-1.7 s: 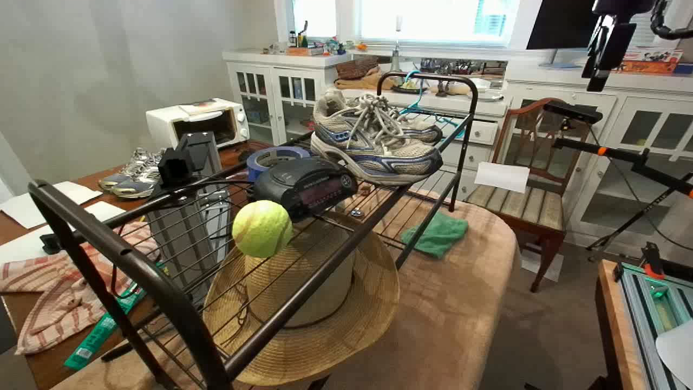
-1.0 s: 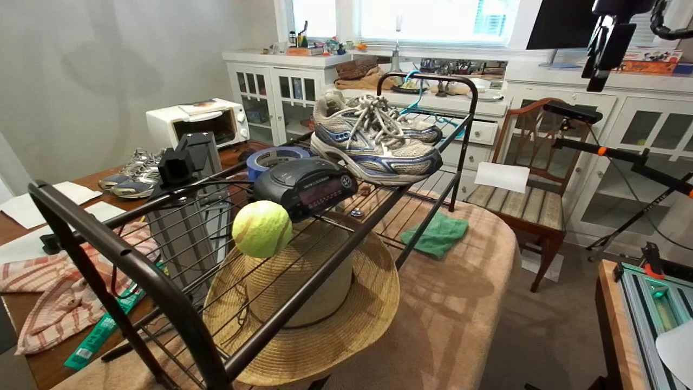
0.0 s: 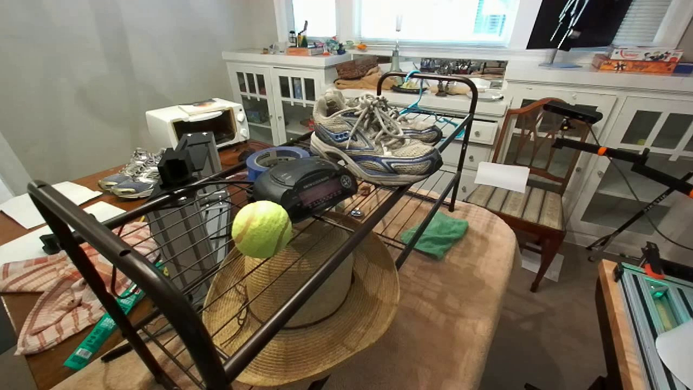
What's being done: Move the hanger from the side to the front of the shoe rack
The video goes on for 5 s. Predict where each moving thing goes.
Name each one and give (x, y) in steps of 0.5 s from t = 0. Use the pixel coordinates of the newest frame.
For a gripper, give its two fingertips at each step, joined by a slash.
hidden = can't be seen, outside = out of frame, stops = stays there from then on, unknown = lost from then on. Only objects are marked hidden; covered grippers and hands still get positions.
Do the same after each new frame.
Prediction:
gripper: (555, 43)/(563, 50) (521, 35)/(539, 45) (517, 37)/(535, 46) (499, 23)/(516, 38) (474, 28)/(491, 46) (454, 53)/(474, 70) (451, 57)/(470, 74) (430, 60)/(448, 76) (422, 71)/(440, 86) (418, 76)/(433, 88) (414, 76)/(429, 88)

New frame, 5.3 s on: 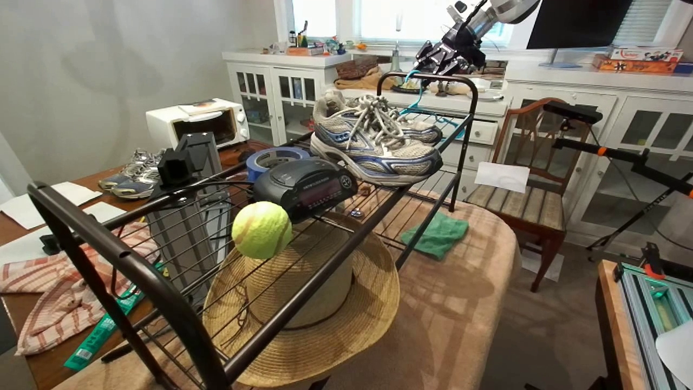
turquoise plastic hanger: (418, 113) (411, 113) (405, 112) (406, 109) (416, 109) (433, 112) (456, 111) (479, 112) (492, 116) (501, 120) (510, 124)
gripper: (412, 77)/(423, 87) (412, 80)/(420, 87) (415, 81)/(416, 82) (419, 77)/(421, 78) (430, 72)/(432, 73) (443, 81)/(444, 82) (465, 74)/(466, 76) (488, 70)/(490, 71) (497, 80)/(499, 81) (506, 89)/(508, 90) (518, 88)/(520, 89)

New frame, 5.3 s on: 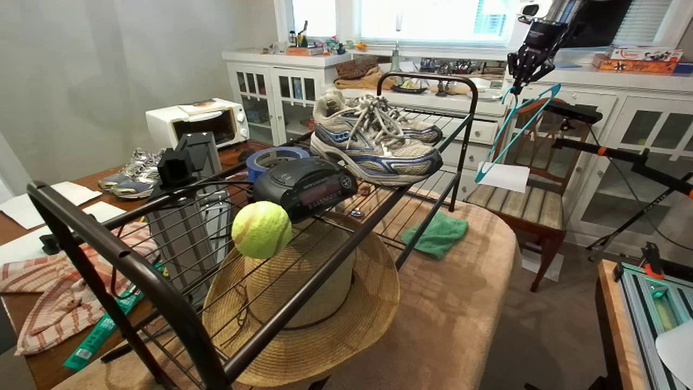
turquoise plastic hanger: (514, 126) (502, 141) (494, 147) (487, 151) (482, 155) (481, 161) (481, 161) (483, 161) (484, 165) (483, 170) (477, 181)
gripper: (514, 93)/(517, 94) (505, 98)/(507, 99) (500, 102)/(503, 103) (489, 104)/(492, 105) (480, 113)/(482, 114) (480, 115)/(482, 116) (480, 115)/(483, 116) (479, 113)/(481, 114) (476, 117)/(477, 118) (474, 120)/(476, 120) (474, 117)/(486, 121)

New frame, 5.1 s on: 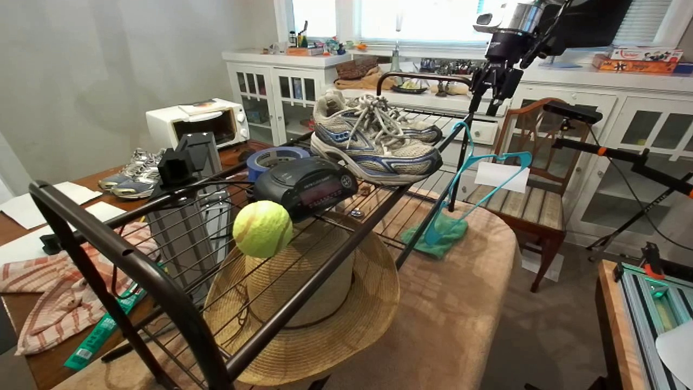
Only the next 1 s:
gripper: (474, 112)/(489, 117) (480, 84)/(506, 92) (498, 64)/(530, 74)

